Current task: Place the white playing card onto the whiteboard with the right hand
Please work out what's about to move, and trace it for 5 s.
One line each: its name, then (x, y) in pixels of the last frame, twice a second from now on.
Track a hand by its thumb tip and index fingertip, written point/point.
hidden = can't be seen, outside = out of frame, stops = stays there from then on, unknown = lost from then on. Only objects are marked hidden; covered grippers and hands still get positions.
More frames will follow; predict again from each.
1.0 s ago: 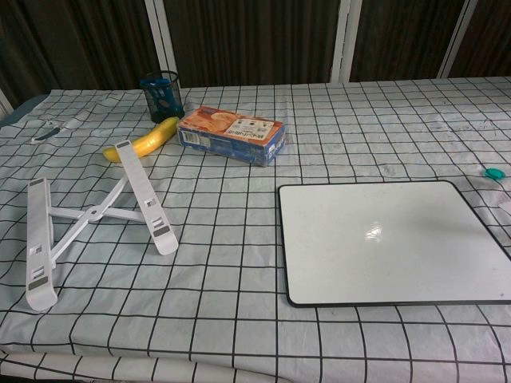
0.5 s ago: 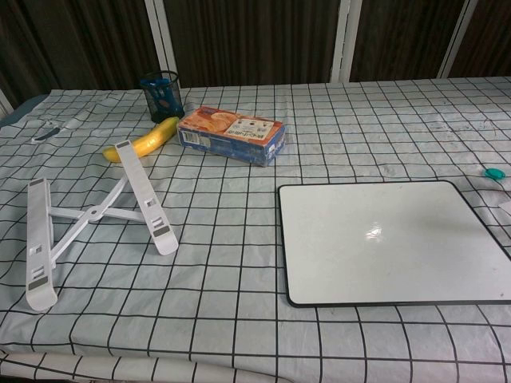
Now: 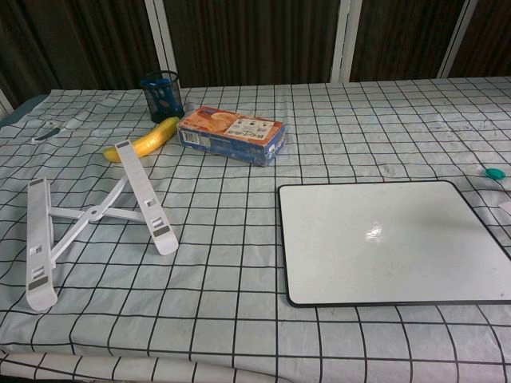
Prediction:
white playing card: (507, 207) (507, 207) (509, 207) (500, 195) (447, 186) (405, 223) (410, 233) stops
right robot hand: outside outside outside outside (464, 193)/(453, 175) (429, 230)/(402, 204) (456, 226)/(412, 189) (499, 184)/(473, 154) (507, 188)/(499, 167) (498, 184)/(486, 167) (498, 178)/(492, 162)

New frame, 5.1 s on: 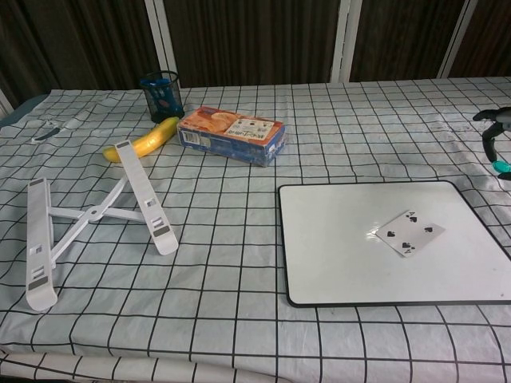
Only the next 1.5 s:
round green magnet: (502, 167) (440, 184) (413, 219) (409, 225)
right robot hand: (498, 176)/(493, 161) (440, 196)/(430, 179) (414, 232)/(402, 214) (440, 217)/(401, 175)

